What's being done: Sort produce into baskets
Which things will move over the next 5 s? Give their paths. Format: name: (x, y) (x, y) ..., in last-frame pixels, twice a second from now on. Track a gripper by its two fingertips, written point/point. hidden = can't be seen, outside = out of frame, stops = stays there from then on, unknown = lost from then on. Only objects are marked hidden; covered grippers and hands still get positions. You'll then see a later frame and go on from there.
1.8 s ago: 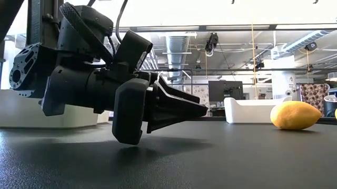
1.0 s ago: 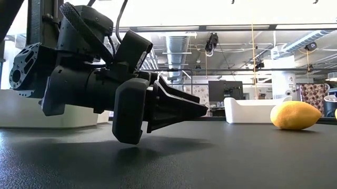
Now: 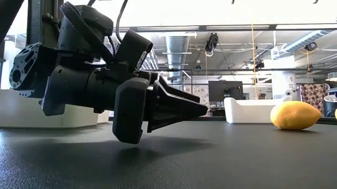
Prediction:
white garlic bulb: hidden hidden hidden (246, 67) (242, 90) hidden hidden hidden hidden hidden hidden
left gripper: (207, 110)/(199, 100) (207, 110)/(199, 100) (197, 97)/(193, 89) (168, 72)/(170, 76) (141, 62)/(146, 79) (131, 61)/(137, 79) outside outside outside outside outside
right gripper: outside outside outside (240, 68)/(248, 65) (232, 87)/(240, 85) (218, 77)/(225, 77) (197, 76)/(202, 76) (175, 76)/(179, 75) (158, 76)/(161, 74) stops

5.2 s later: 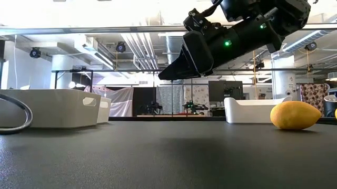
white garlic bulb: hidden hidden hidden hidden hidden (141, 101) (195, 120) (202, 122) (209, 123) (220, 123) (231, 123)
left gripper: outside outside outside outside outside (140, 103)/(143, 93) (200, 118)/(194, 113) (196, 124)/(191, 117) (191, 130)/(188, 120) (184, 123)/(181, 116) (176, 113)/(173, 109)
right gripper: (159, 77)/(161, 75) (159, 77)/(161, 75) (159, 78)/(162, 76) (160, 78)/(162, 77) (162, 78)/(165, 76) (183, 83)/(184, 81) (224, 110)/(222, 106) (213, 108)/(209, 102) (202, 107)/(197, 98) (208, 108)/(200, 99) (218, 109)/(206, 101)

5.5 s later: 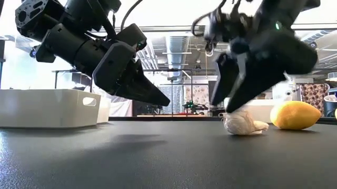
white garlic bulb: (243, 123) (235, 96) (227, 69) (240, 67) hidden hidden hidden hidden hidden hidden hidden
left gripper: (168, 103)/(166, 102) (168, 103)/(166, 102) (168, 103)/(166, 102) (165, 104)/(162, 105) (158, 96)/(156, 96) (140, 66)/(135, 55) outside outside outside outside outside
right gripper: (229, 111)/(213, 103) (223, 93)/(219, 87) (218, 75)/(224, 71) (237, 79)/(245, 75) (239, 95)/(247, 92) (215, 59)/(220, 58) (187, 51)/(188, 45) (126, 34)/(144, 32) (58, 15)/(97, 18) (32, 11)/(79, 16) (28, 37)/(83, 42)

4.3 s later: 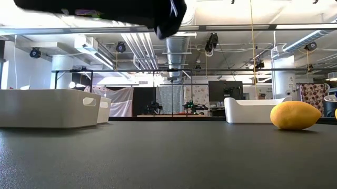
garlic bulb with pointed stem: hidden hidden hidden hidden (43, 127) (90, 124) (102, 124) (112, 118) (158, 89) (206, 70) (244, 89)
left gripper: outside outside outside outside (1, 143)/(0, 134) (14, 147)/(20, 139) (15, 146)/(24, 140) (23, 144)/(33, 139) (76, 137)/(81, 133) (124, 131)/(125, 128) (155, 128)/(154, 124)
right gripper: (17, 3)/(68, 11) (41, 25)/(87, 29) (16, 49)/(78, 56) (20, 54)/(80, 61) (23, 56)/(82, 65) (59, 59)/(80, 59) (82, 95)/(93, 90) (106, 125)/(115, 116) (155, 96)/(161, 90) (204, 77)/(209, 72) (240, 92)/(249, 86)

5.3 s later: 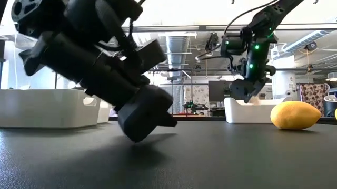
yellow lemon: (295, 115) (295, 115) (295, 115) (290, 116) (279, 117) (268, 118) (260, 116) (191, 79) (119, 56) (73, 61) (59, 92)
left gripper: (175, 124)/(173, 120) (187, 120)/(185, 115) (201, 120)/(193, 117) (231, 130)/(210, 126) (266, 132)/(232, 126) (302, 134)/(254, 126) (299, 132)/(254, 125) (210, 93)/(188, 87) (130, 69)/(118, 64) (78, 75)/(71, 70) (63, 102)/(55, 97)
right gripper: (246, 102)/(257, 94) (247, 82)/(260, 80) (273, 94)/(285, 95) (288, 110)/(297, 109) (285, 112)/(294, 110) (282, 114)/(291, 112) (287, 113)/(294, 113) (252, 73)/(259, 75) (225, 50)/(234, 52) (203, 64)/(207, 65) (194, 70)/(199, 71)

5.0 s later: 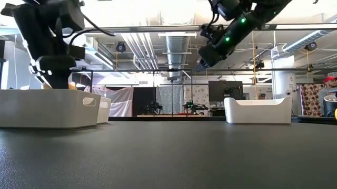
yellow lemon: (59, 92) (84, 107) stops
left gripper: (63, 102)/(55, 97) (86, 80)/(87, 84) (135, 50)/(131, 57) (151, 72)/(149, 81) (160, 81)/(158, 89) (169, 90)/(167, 97) (179, 99)/(175, 104) (182, 93)/(179, 100) (197, 96)/(194, 100) (203, 91)/(200, 94) (196, 74)/(192, 78)
right gripper: (194, 70)/(199, 71) (214, 70)/(217, 69) (278, 87)/(282, 83) (325, 97)/(334, 93) outside outside outside outside outside outside outside

